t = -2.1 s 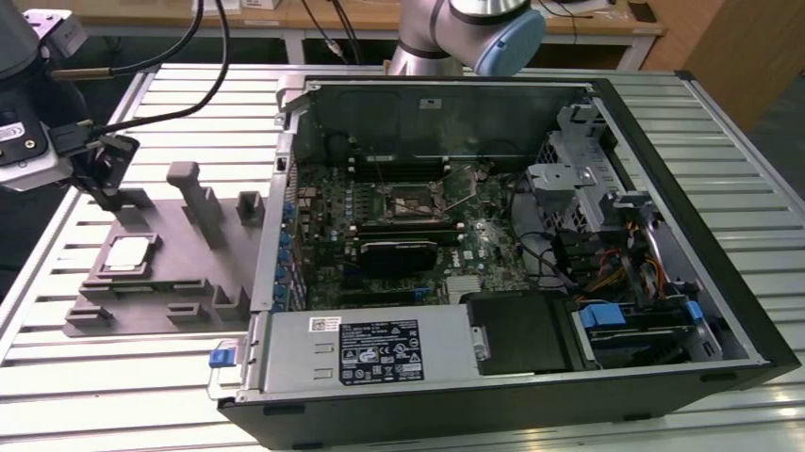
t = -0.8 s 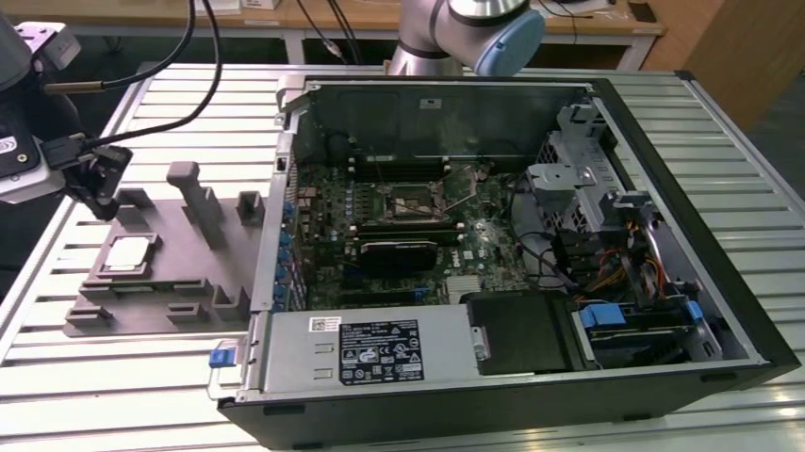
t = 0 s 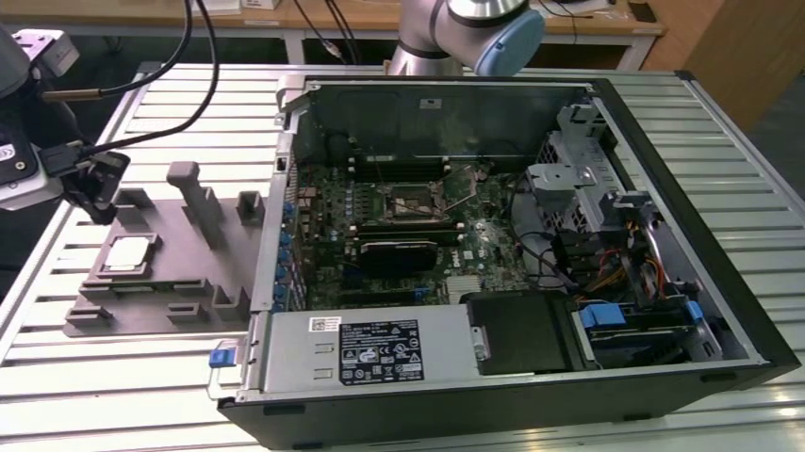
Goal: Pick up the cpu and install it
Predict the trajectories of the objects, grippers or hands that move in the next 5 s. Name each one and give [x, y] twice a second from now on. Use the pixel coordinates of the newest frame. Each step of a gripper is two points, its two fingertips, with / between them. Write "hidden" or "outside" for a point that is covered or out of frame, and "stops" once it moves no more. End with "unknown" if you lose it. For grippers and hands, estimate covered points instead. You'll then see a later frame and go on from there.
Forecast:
gripper: [114, 222]/[113, 222] [113, 225]/[113, 225] [113, 227]/[113, 227] [113, 229]/[112, 229] [113, 231]/[112, 231] [113, 233]/[113, 233] [115, 237]/[114, 237] [118, 241]/[117, 241] [120, 245]/[120, 245] [124, 248]/[124, 248] [128, 249]/[127, 249]

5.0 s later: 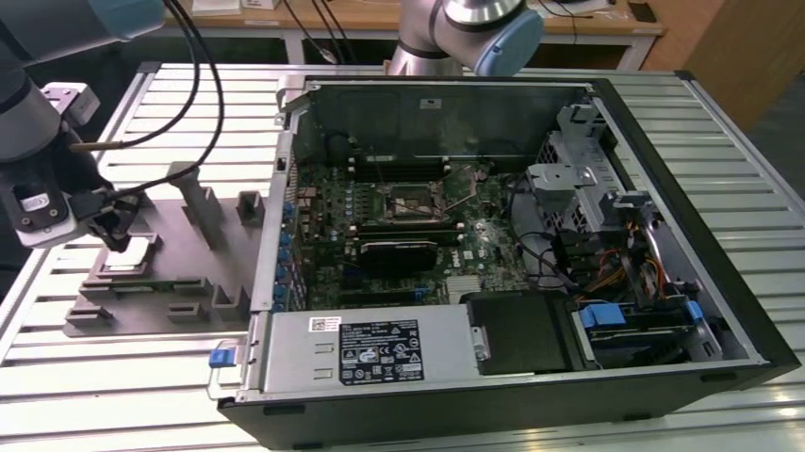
gripper: [128, 249]/[127, 249] [130, 251]/[130, 251] [133, 253]/[133, 253] [134, 254]/[133, 254] [134, 254]/[133, 254] [142, 254]/[125, 254] [149, 254]/[118, 253] [154, 253]/[111, 252] stops

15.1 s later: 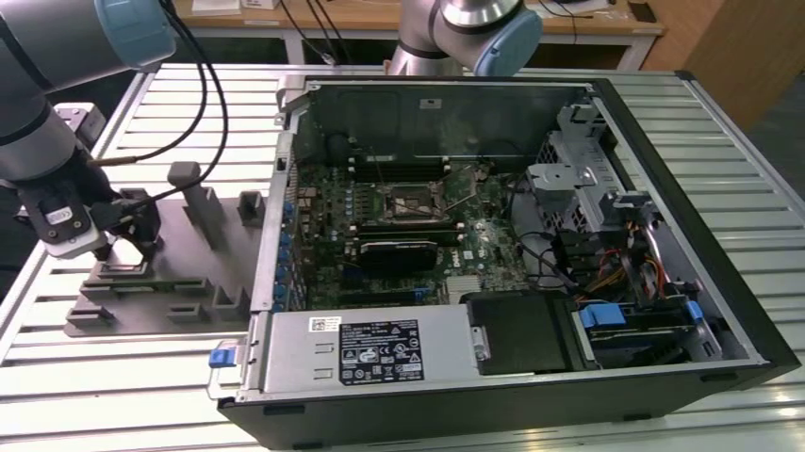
silver cpu chip: [127, 252] [127, 252] [127, 252] [127, 252] [127, 252] [125, 250] [121, 245] [115, 239] [110, 234] [105, 229] [100, 222]
gripper: [153, 257]/[113, 258] [154, 257]/[113, 258] [154, 257]/[113, 259] [152, 258]/[115, 259] [152, 258]/[117, 259] [150, 256]/[115, 257] [146, 251]/[111, 252] [142, 246]/[106, 247] [139, 241]/[102, 242] [135, 236]/[97, 237] [131, 230]/[92, 231]

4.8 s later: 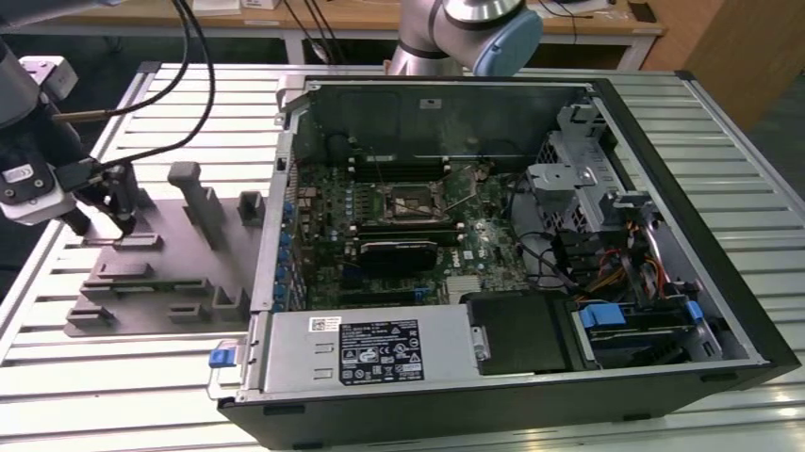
silver cpu chip: [102, 225] [97, 218] [91, 211] [84, 203] [77, 195] [70, 187] [64, 179] [57, 171] [48, 161] [40, 151] [31, 141]
gripper: [132, 233]/[94, 233] [128, 226]/[89, 227] [122, 219]/[83, 219] [116, 211]/[76, 212] [111, 203]/[69, 204] [105, 195]/[63, 196] [99, 186]/[55, 187] [93, 178]/[48, 179] [86, 169]/[41, 170] [80, 160]/[33, 161] [73, 151]/[25, 152]

